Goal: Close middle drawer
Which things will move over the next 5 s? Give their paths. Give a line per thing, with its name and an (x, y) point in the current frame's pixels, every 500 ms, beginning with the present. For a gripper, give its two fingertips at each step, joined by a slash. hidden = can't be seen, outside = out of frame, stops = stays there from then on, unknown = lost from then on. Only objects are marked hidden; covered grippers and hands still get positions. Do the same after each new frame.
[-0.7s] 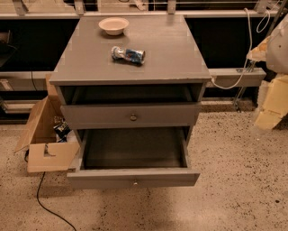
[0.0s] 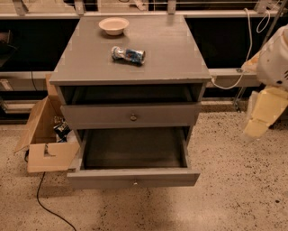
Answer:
robot gripper: (248, 140)/(242, 129) (225, 151)/(221, 141) (202, 162)/(200, 153) (184, 174)/(184, 165) (177, 197)/(176, 187) (168, 208)/(168, 198) (161, 207)/(161, 197) (157, 201)/(158, 192) (158, 197)/(159, 189) (162, 191)/(162, 184) (165, 184)/(166, 179)

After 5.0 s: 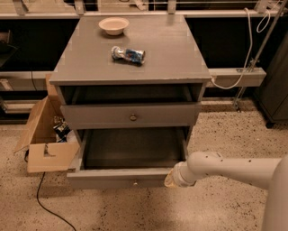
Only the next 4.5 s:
grey wooden drawer: (134, 158) (134, 156) (134, 154) (134, 151) (134, 149) (134, 149) (134, 147) (134, 144) (134, 141) (134, 140)
robot gripper: (165, 184)/(166, 179) (168, 181)/(168, 176) (167, 177)/(167, 173) (164, 174)/(164, 171) (162, 173)/(163, 169) (163, 169)/(164, 166) (165, 163)/(166, 160) (167, 157)/(168, 155) (169, 153)/(170, 150) (170, 151)/(170, 148)

